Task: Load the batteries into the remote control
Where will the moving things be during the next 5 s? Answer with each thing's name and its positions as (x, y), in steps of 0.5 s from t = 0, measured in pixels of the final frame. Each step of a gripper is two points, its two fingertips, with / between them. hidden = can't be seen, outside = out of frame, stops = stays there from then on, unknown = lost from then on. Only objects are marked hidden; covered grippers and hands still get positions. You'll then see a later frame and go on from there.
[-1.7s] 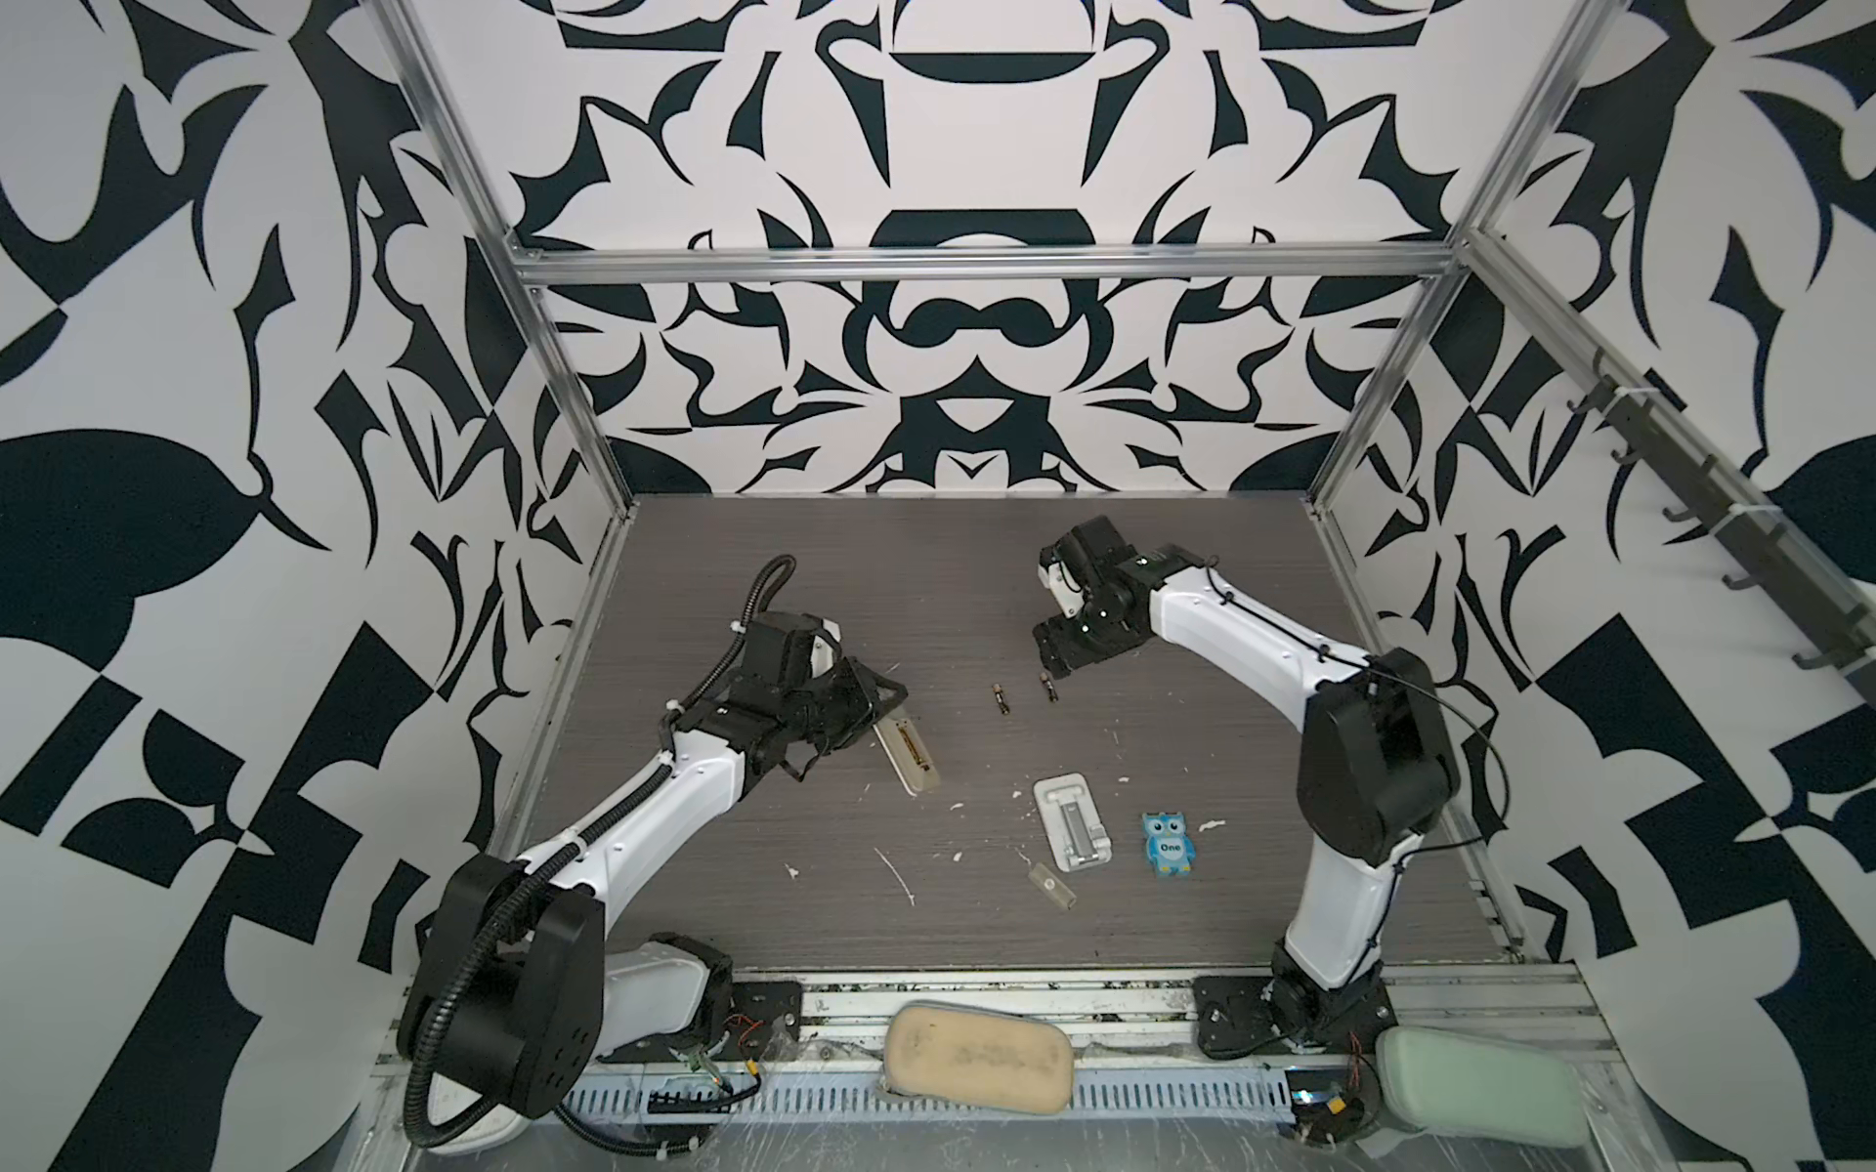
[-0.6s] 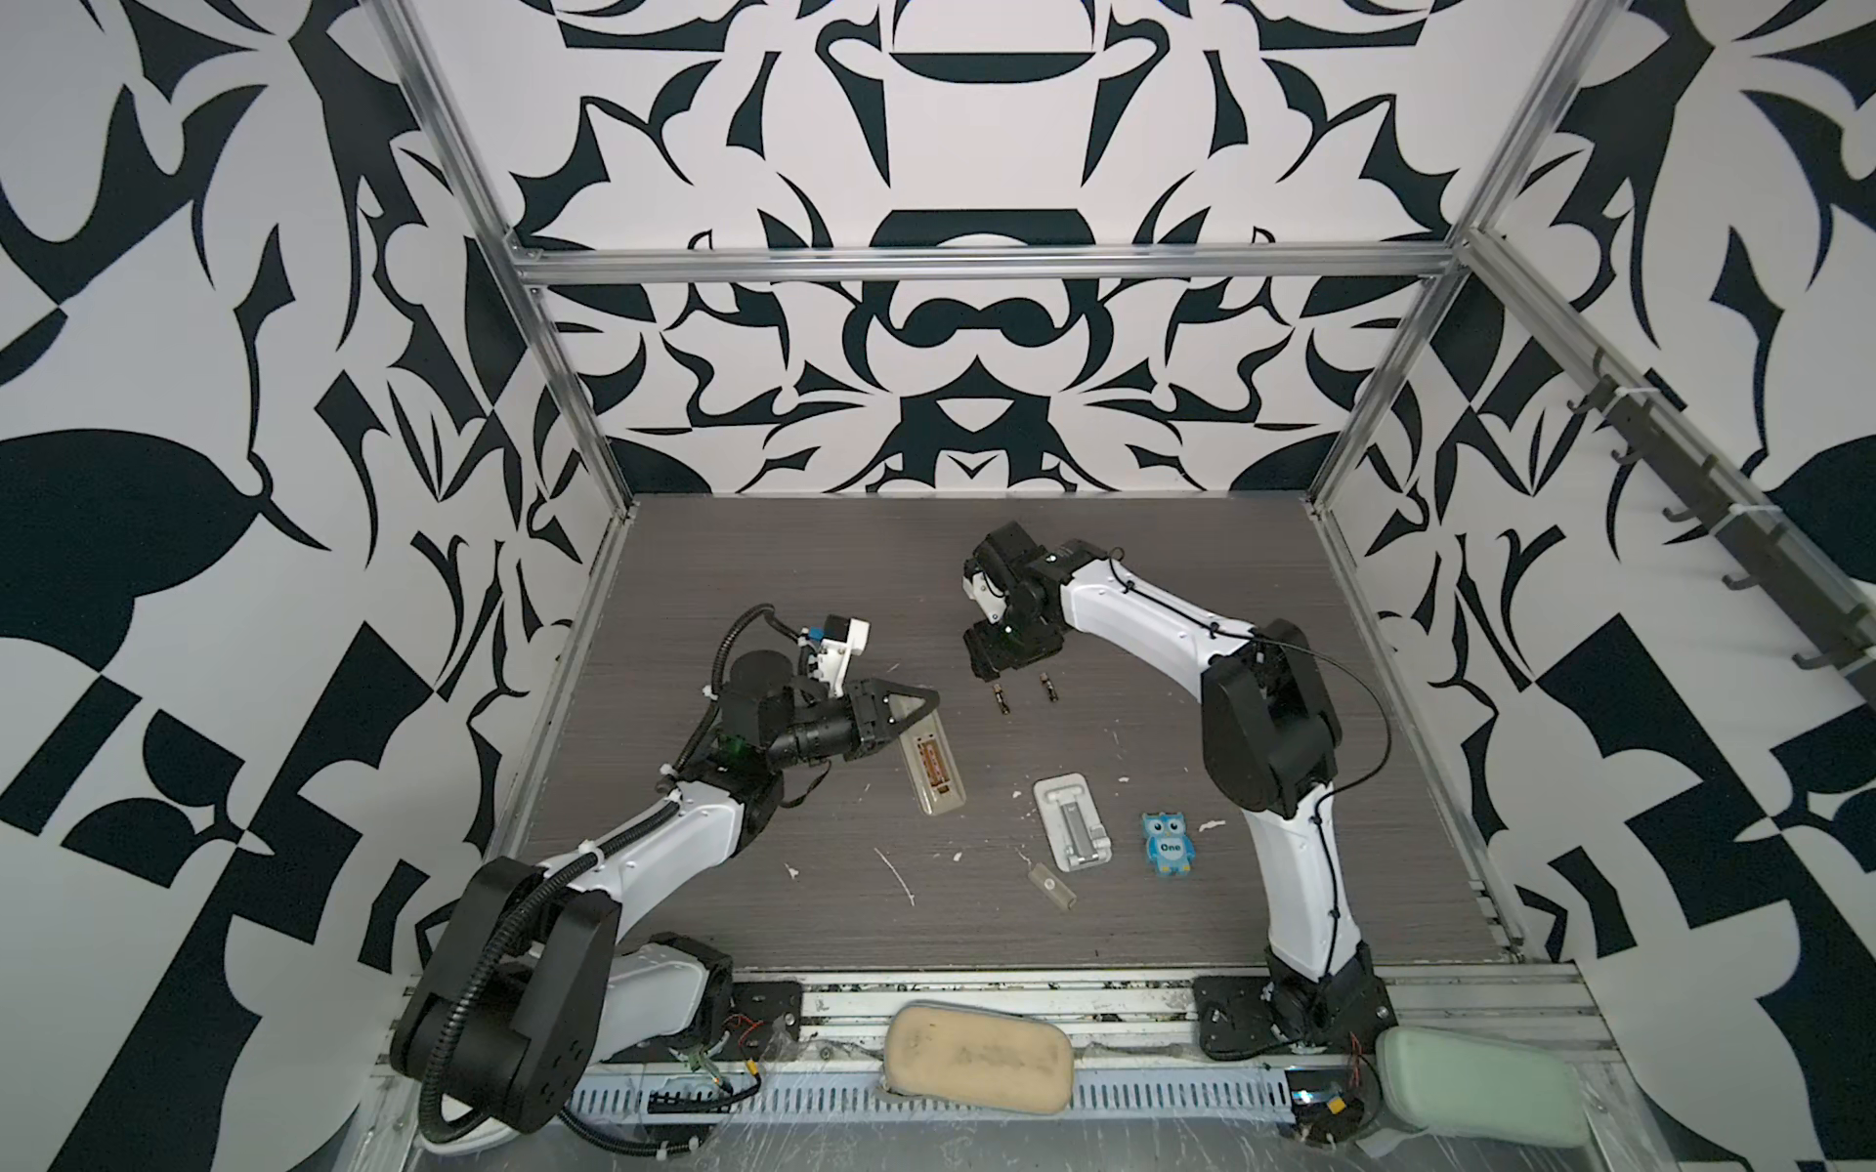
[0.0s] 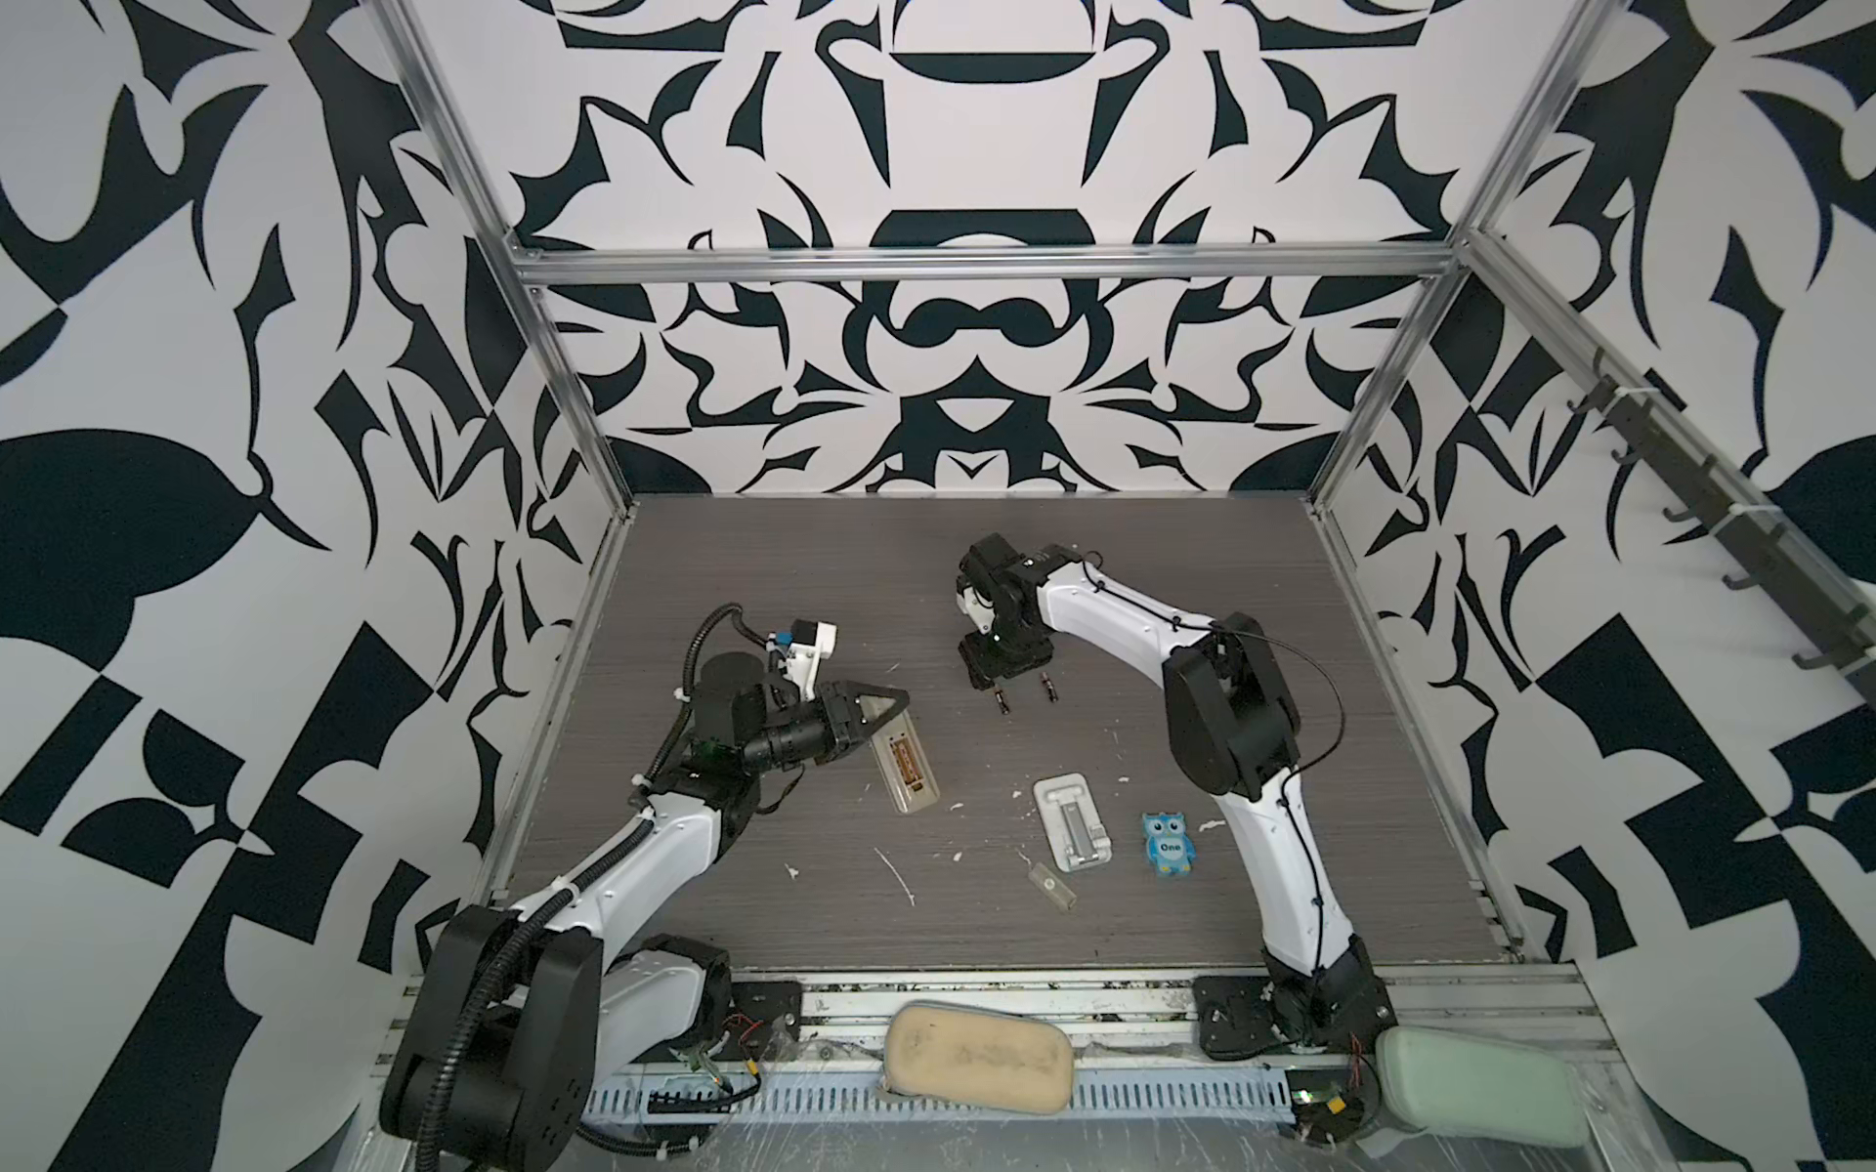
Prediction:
beige remote control: (903, 759) (901, 761) (900, 762) (900, 762) (897, 757) (900, 722) (906, 688) (925, 662) stops
small black battery: (1000, 700) (1000, 700) (1000, 700) (1004, 700) (1005, 699) (1004, 663) (997, 634) (955, 642) (935, 662) stops
robot's left gripper: (899, 701)/(904, 697) (895, 704)/(900, 699) (894, 703)/(900, 698) (894, 704)/(899, 699) (891, 707)/(897, 701) (887, 693)/(893, 687) (894, 631)/(899, 625) (910, 611)/(914, 604) stops
robot's right gripper: (975, 683)/(1011, 668) (982, 682)/(1011, 670) (983, 692)/(1003, 684) (990, 691)/(1000, 687) (992, 690)/(997, 688) (987, 660)/(992, 657) (982, 600)/(986, 597) (935, 622)/(939, 618) (922, 641)/(925, 637) stops

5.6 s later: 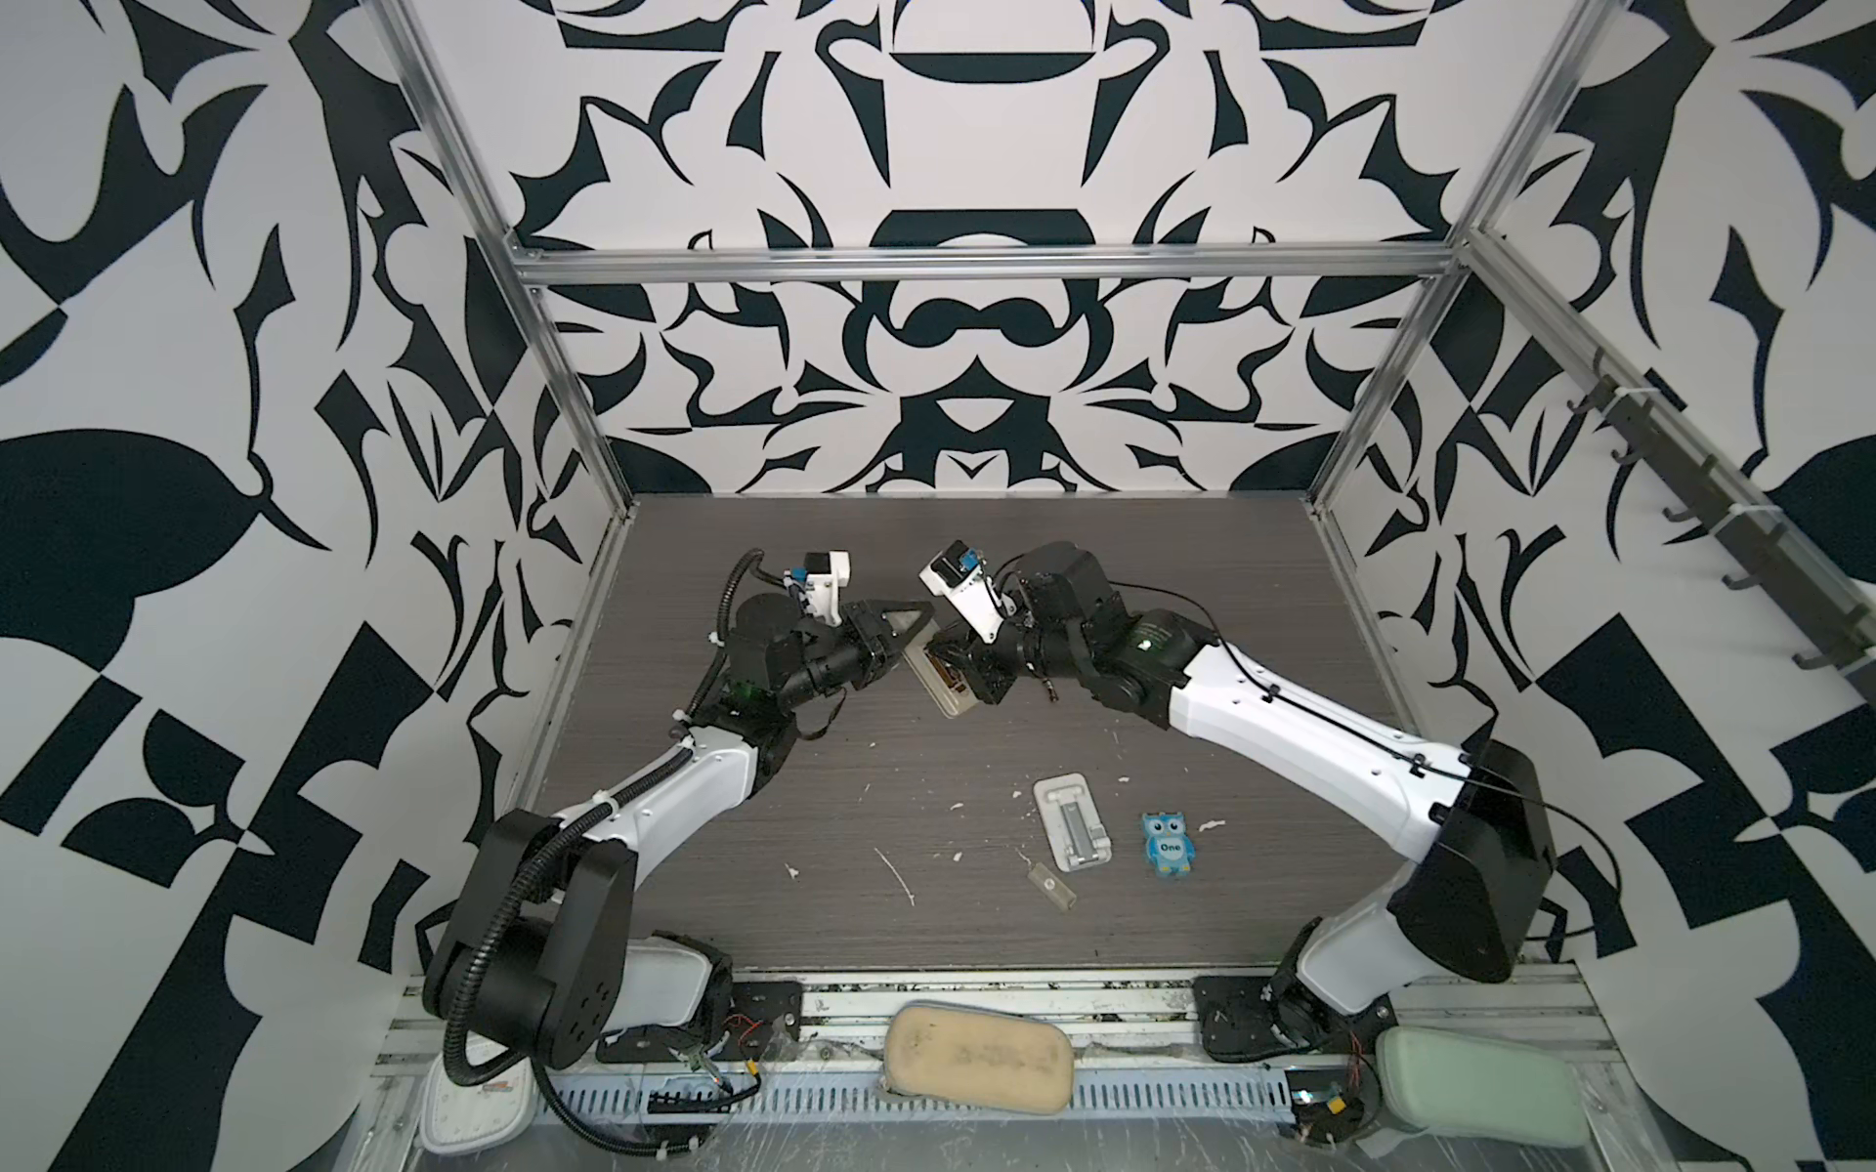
beige remote control: (941, 665) (939, 670) (938, 671) (938, 671) (936, 673) (940, 676) (941, 684) (934, 709) (932, 723) stops
small black battery: (950, 671) (950, 676) (950, 677) (950, 677) (947, 679) (949, 677) (950, 684) (943, 707) (939, 722) stops
robot's left gripper: (923, 612)/(927, 606) (922, 617)/(927, 610) (921, 619)/(925, 611) (921, 620)/(926, 613) (923, 621)/(928, 614) (929, 621)/(934, 614) (941, 626)/(946, 620) (941, 658)/(948, 652) (942, 670)/(949, 665) stops
robot's right gripper: (935, 644)/(939, 639) (936, 649)/(940, 644) (935, 650)/(939, 645) (936, 653)/(945, 643) (938, 671)/(961, 644) (941, 682)/(983, 632) (963, 688)/(993, 630) (969, 701)/(977, 661) (949, 709)/(953, 679) (947, 712)/(950, 685) (940, 719)/(942, 697)

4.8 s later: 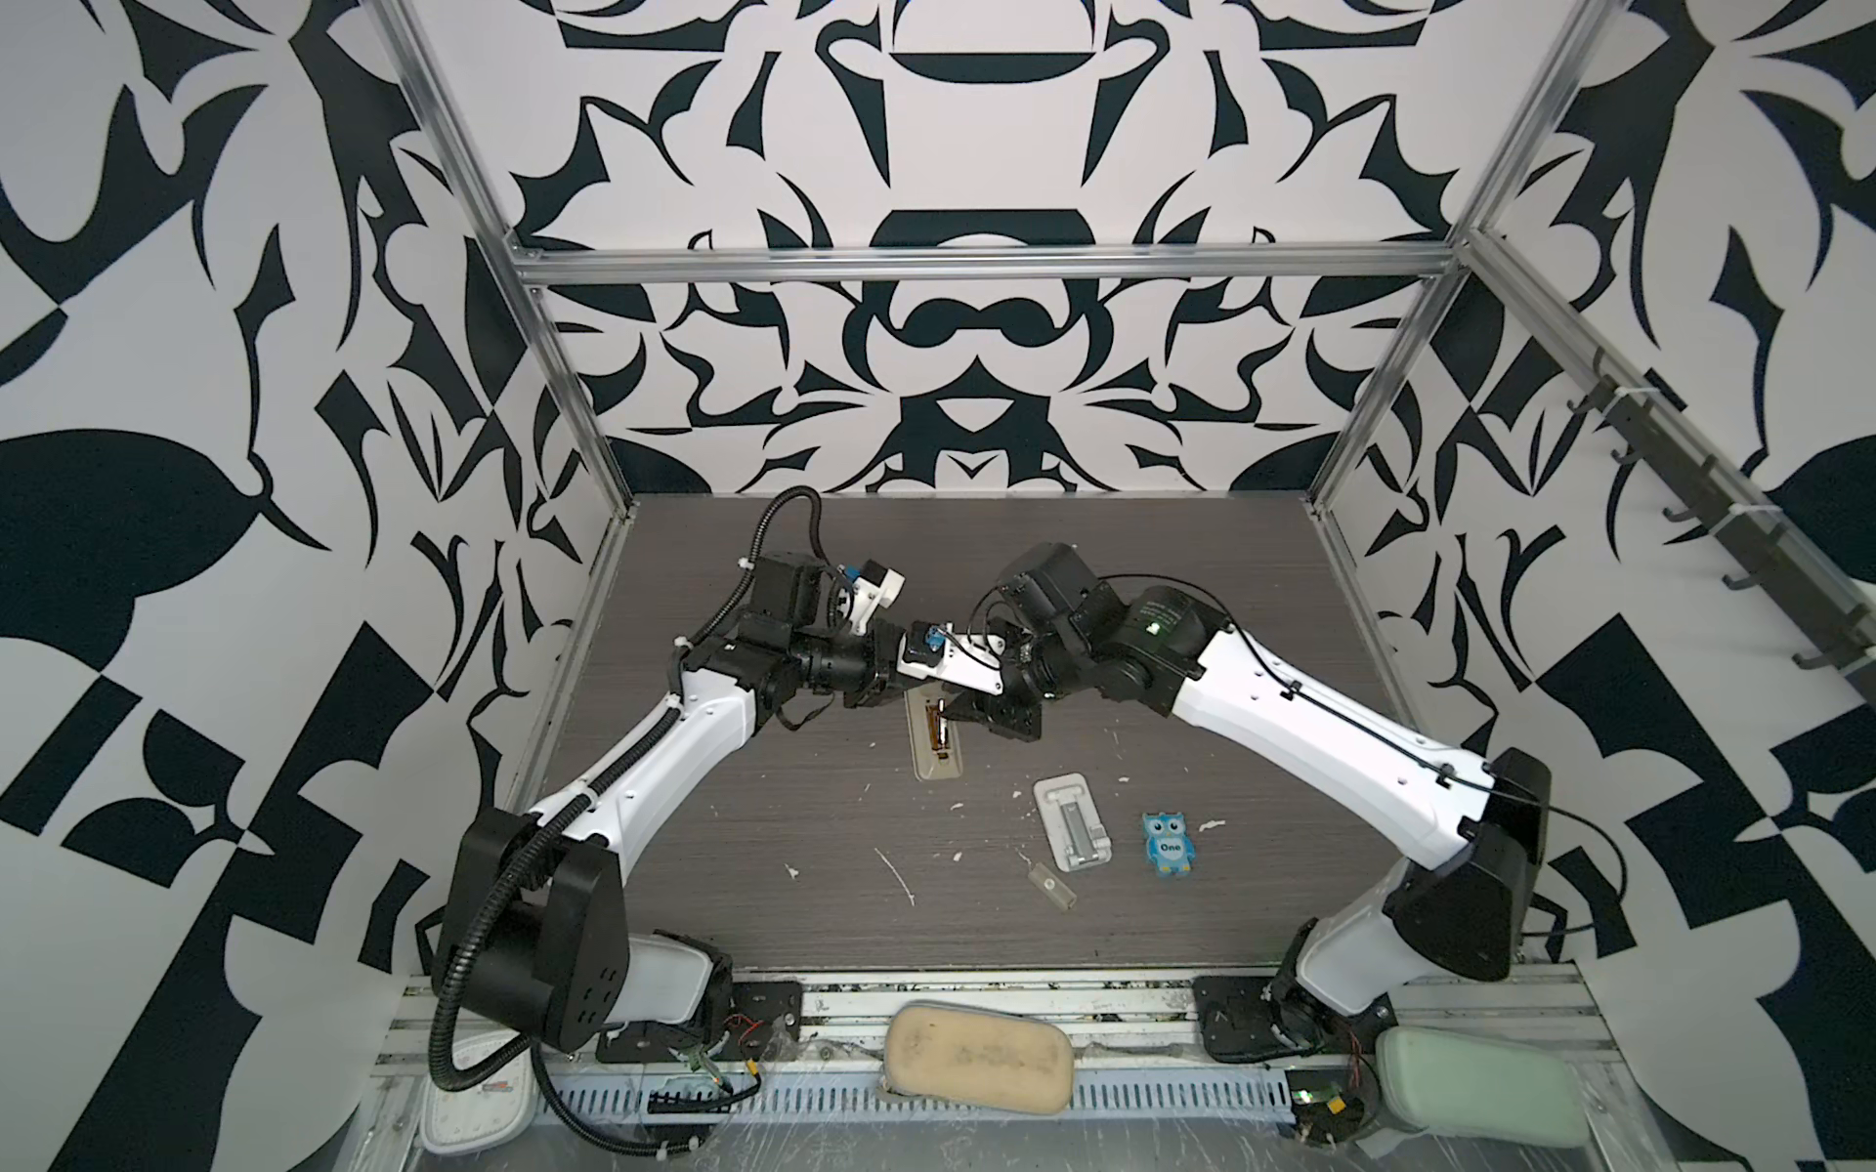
robot's right gripper: (943, 716)/(945, 691) (938, 719)/(939, 701) (937, 720)/(938, 707) (936, 723)/(937, 713) (933, 724)/(934, 715) (936, 751)/(936, 743) (940, 746)/(949, 701) (1032, 634)/(1067, 611) (1035, 691)/(1068, 674) (1035, 686)/(1061, 672) (1040, 683)/(1048, 678)

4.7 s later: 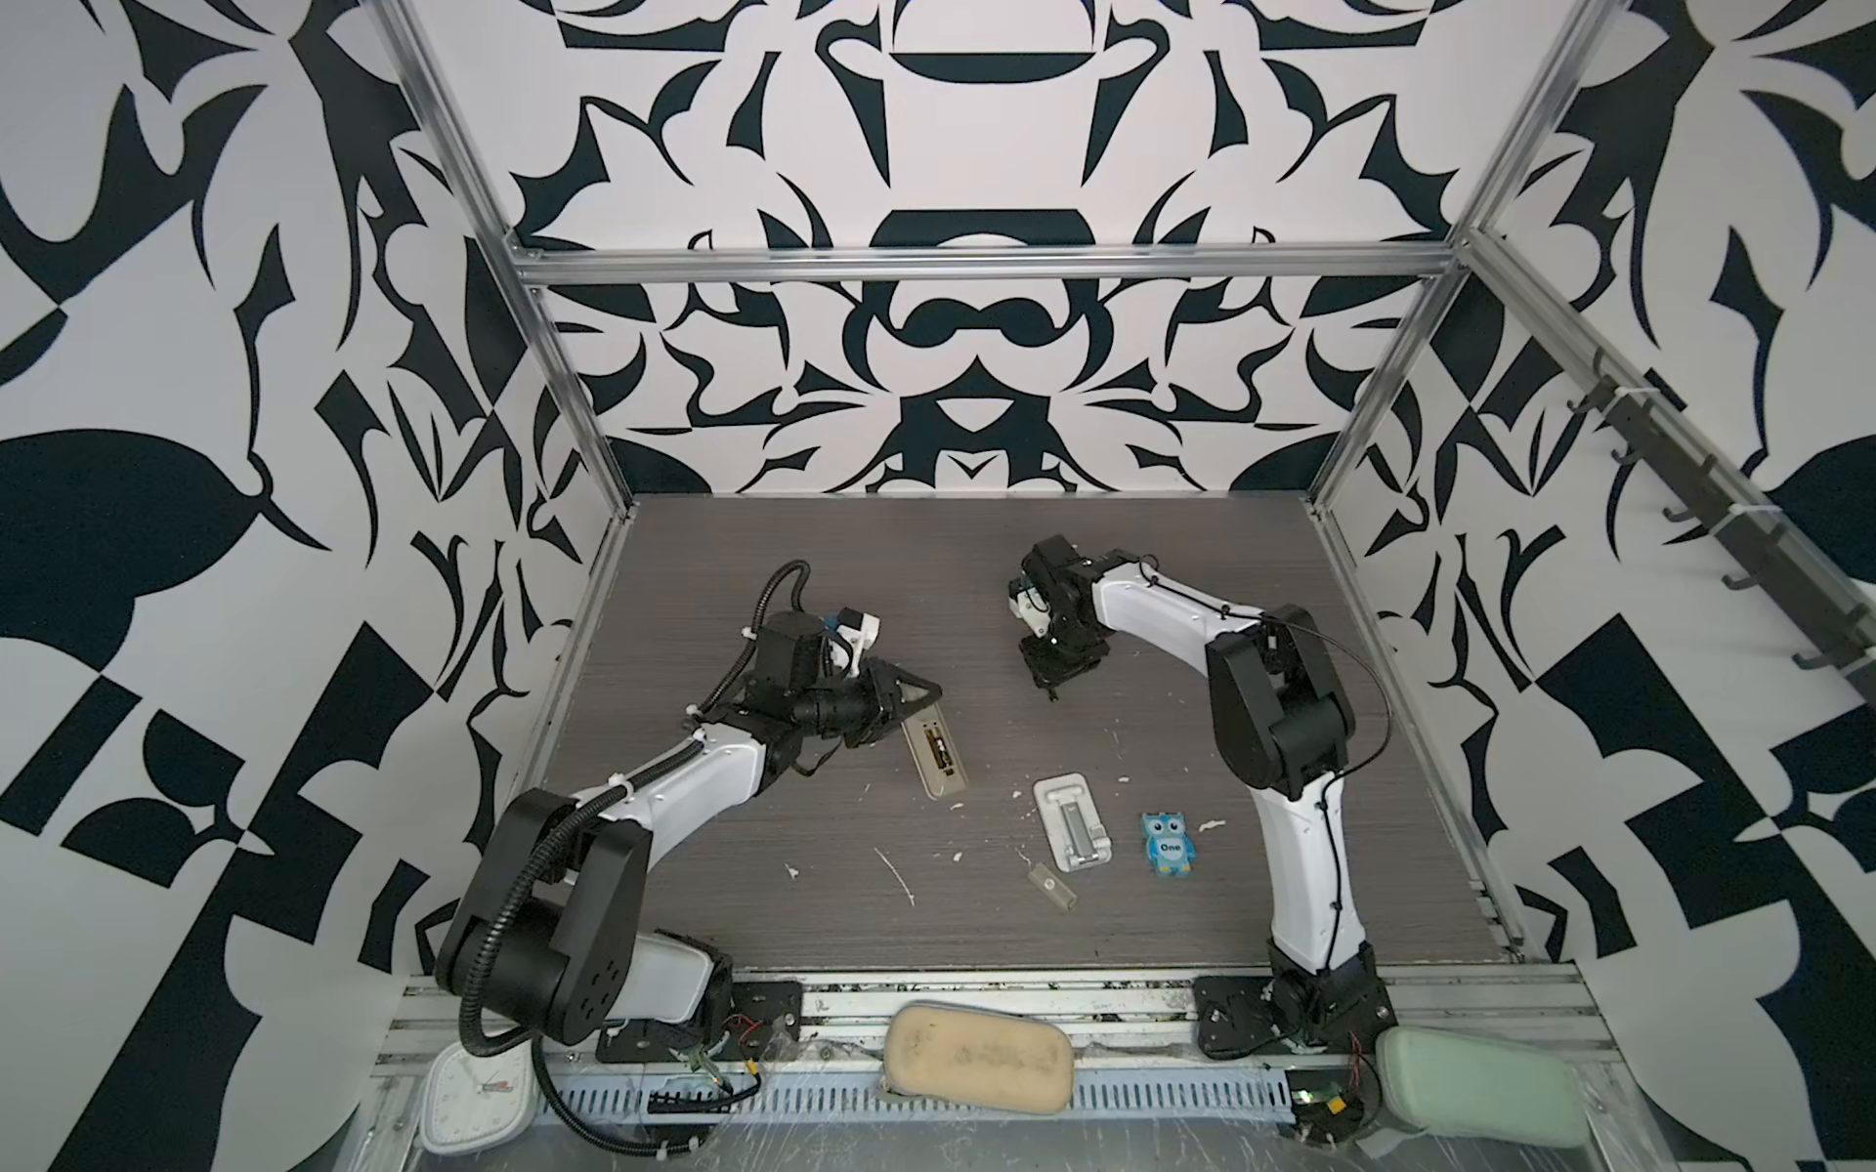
beige remote control: (935, 747) (937, 742) (935, 750) (932, 762) (926, 768) (912, 776) (897, 782) (897, 779) (897, 775) (892, 765) (885, 755)
small black battery: (941, 750) (946, 745) (943, 753) (938, 765) (935, 771) (918, 779) (906, 785) (906, 782) (906, 778) (900, 766) (893, 755)
small black battery: (1049, 689) (1049, 706) (1049, 723) (1049, 741) (1055, 735) stops
robot's left gripper: (932, 699)/(939, 692) (934, 693)/(941, 686) (938, 700)/(944, 694) (933, 711)/(939, 705) (927, 710)/(934, 706) (910, 716)/(918, 712) (900, 722)/(909, 719) (898, 719)/(908, 716) (900, 715)/(910, 713) (897, 710)/(907, 708) (882, 693)/(892, 690)
robot's right gripper: (1037, 684)/(1058, 673) (1036, 692)/(1040, 689) (1034, 725)/(1037, 722) (1030, 739)/(1040, 728) (1013, 720)/(1048, 701) (1025, 687)/(1064, 717) (1014, 689)/(1049, 733) (1021, 707)/(1050, 744) (1041, 710)/(1067, 745) (1060, 719)/(1075, 739) (1067, 718)/(1083, 733)

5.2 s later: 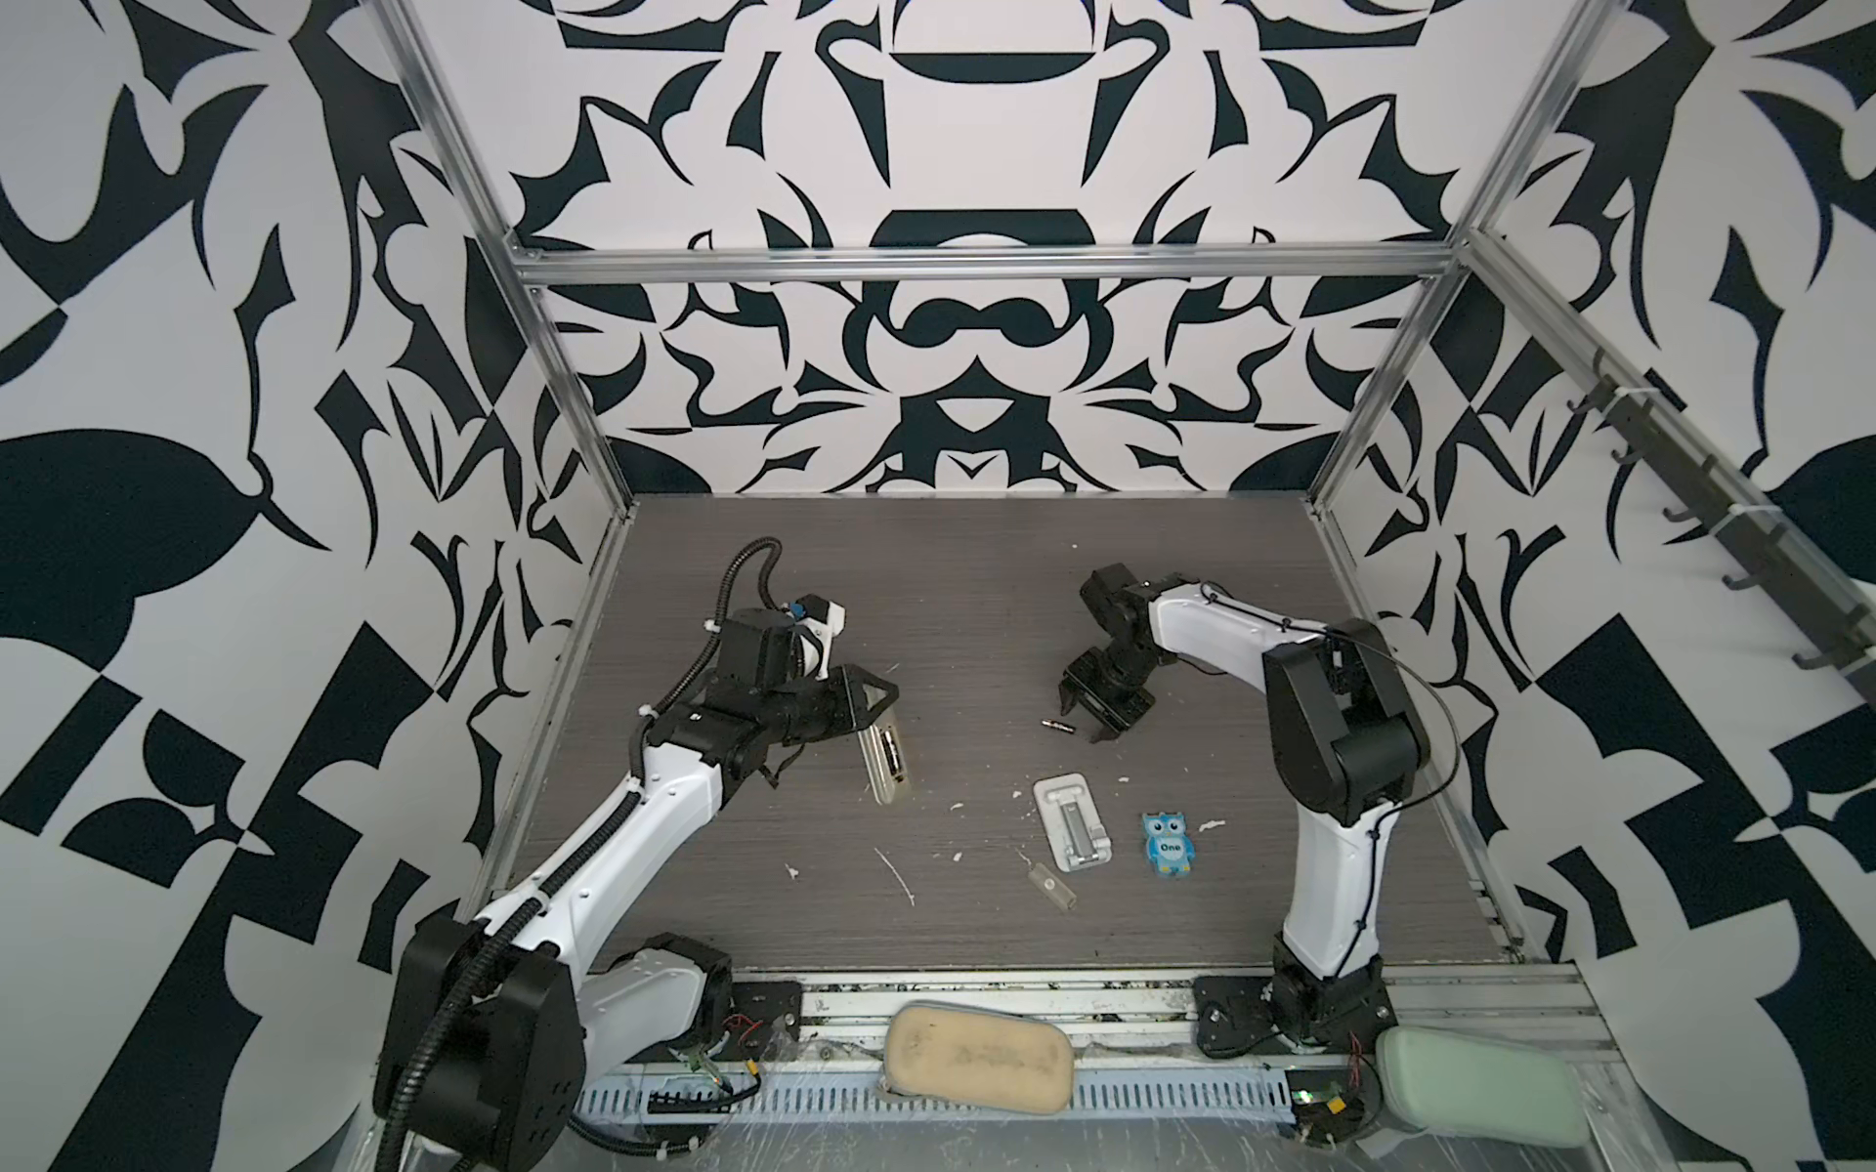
beige remote control: (882, 753) (878, 750) (873, 747) (873, 753) (873, 750) (893, 743) (912, 737) (925, 732) (929, 730) (933, 727) (948, 714)
small black battery: (891, 753) (887, 752) (882, 750) (882, 753) (882, 753) (901, 746) (921, 739) (934, 734) (938, 731) (942, 728) (957, 717)
small black battery: (1055, 724) (1055, 724) (1055, 724) (1055, 721) (1055, 727) (1067, 718) (1078, 709) (1085, 703) (1088, 703) (1090, 703) (1070, 685)
robot's left gripper: (882, 693)/(893, 690) (881, 683)/(892, 681) (875, 685)/(885, 683) (874, 690)/(885, 688) (872, 689)/(883, 686) (875, 691)/(886, 688) (910, 680)/(921, 678) (917, 674)/(928, 671) (921, 676)/(932, 673) (925, 677)/(936, 674) (941, 667)/(951, 664)
robot's right gripper: (1068, 715)/(1096, 740) (1055, 712)/(1089, 748) (1044, 708)/(1073, 741) (1050, 715)/(1071, 740) (1062, 726)/(1067, 729) (1088, 689)/(1094, 690) (1079, 698)/(1084, 696) (1068, 706)/(1091, 698) (1074, 715)/(1090, 710) (1083, 714)/(1089, 713) (1069, 652)/(1075, 650)

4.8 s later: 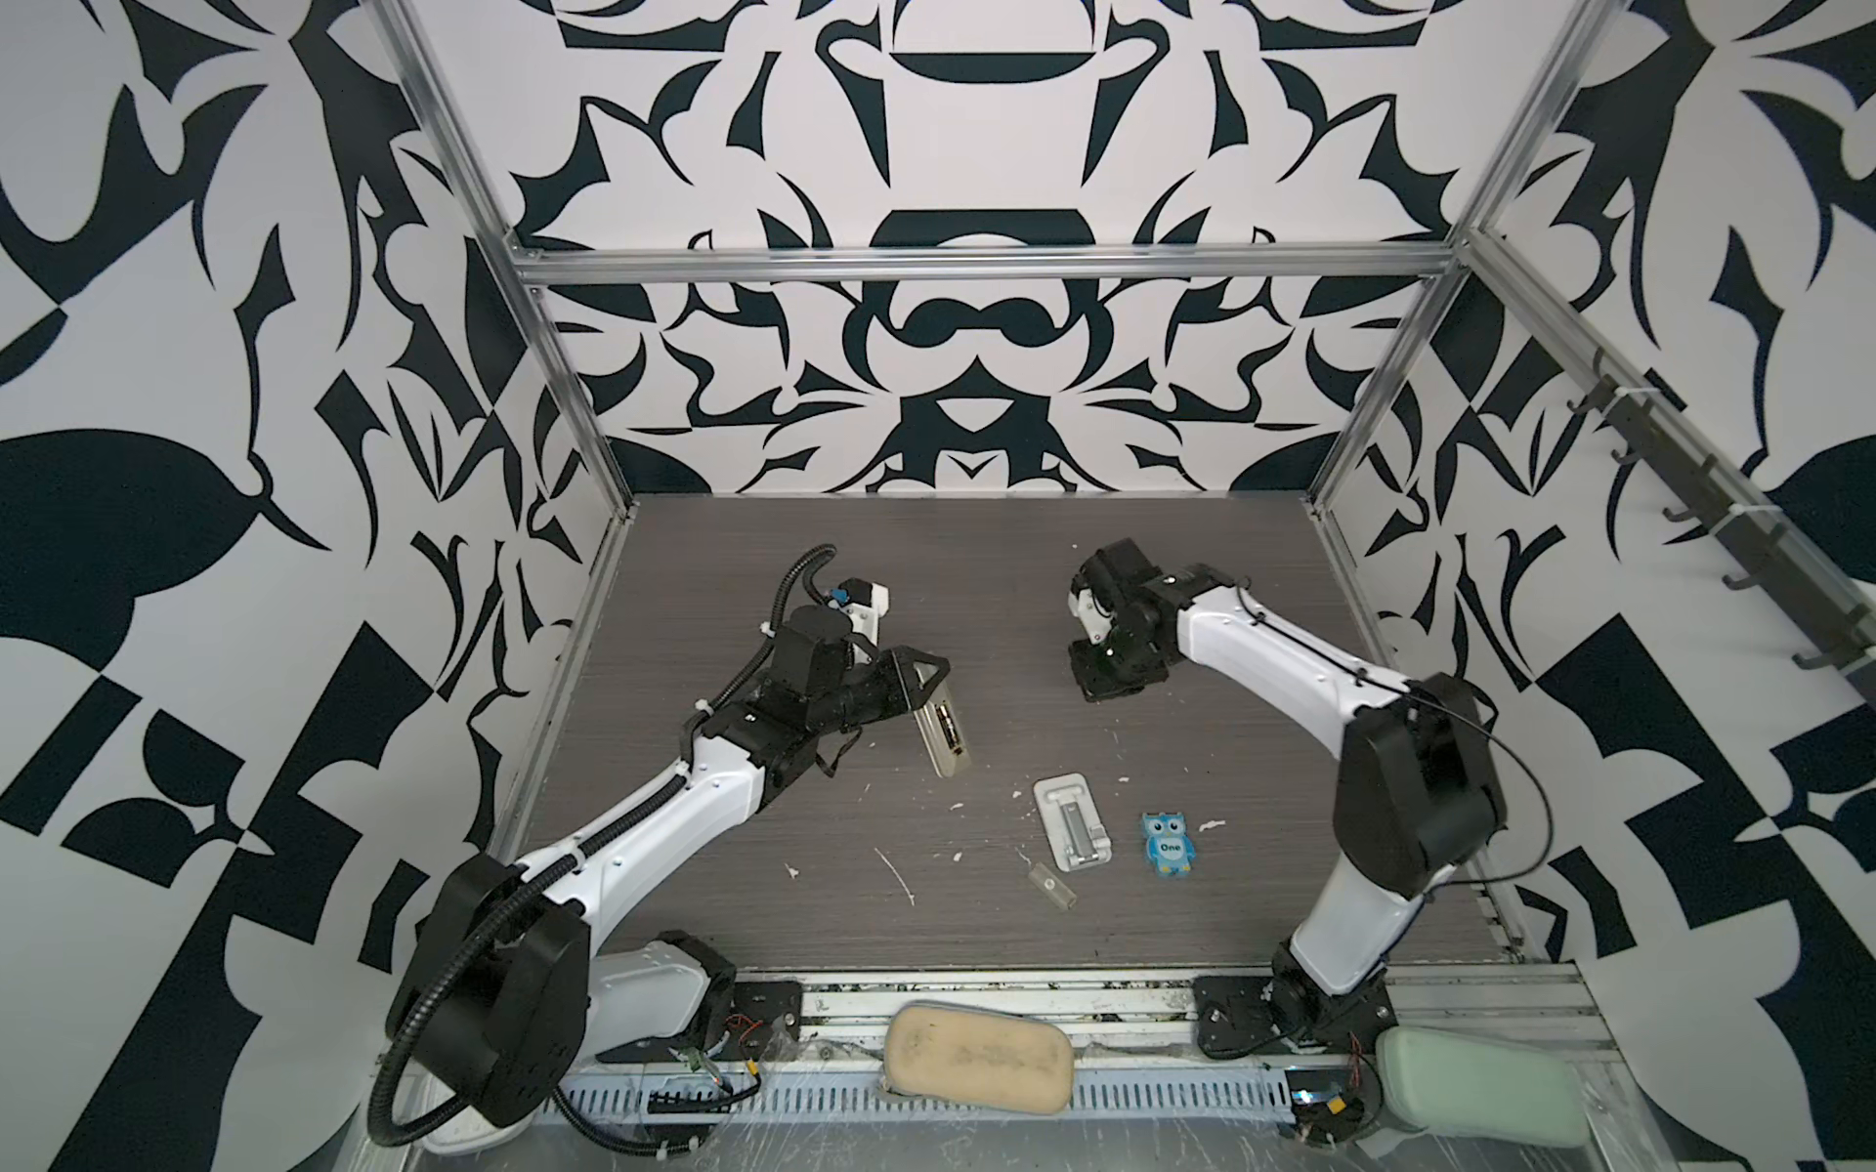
beige remote control: (938, 724) (963, 699) (977, 682) (981, 677) (982, 677) (982, 683) (982, 677) (982, 678) (984, 684) (978, 690) (974, 703)
small black battery: (947, 727) (972, 702) (986, 684) (990, 680) (991, 677) (991, 683) (991, 680) (991, 679) (993, 687) (987, 693) (982, 704)
small black battery: (1096, 691) (1031, 675) (995, 677) (986, 683) (985, 680) (982, 683) (982, 683) (982, 681) (984, 690) (978, 696) (974, 707)
robot's left gripper: (935, 668)/(945, 665) (955, 647)/(963, 643) (971, 624)/(978, 620) (971, 620)/(977, 615) (969, 621)/(975, 616) (968, 628)/(973, 623) (970, 625)/(974, 619) (969, 623)/(974, 617) (975, 629)/(979, 623) stops
robot's right gripper: (1087, 691)/(1093, 689) (1015, 649)/(1021, 647) (993, 691)/(999, 689) (989, 689)/(995, 686) (986, 691)/(992, 688) (983, 688)/(990, 685) (981, 689)/(993, 684) (977, 686)/(994, 679) (970, 676)/(991, 666) (999, 711)/(1012, 691) (996, 724)/(999, 706)

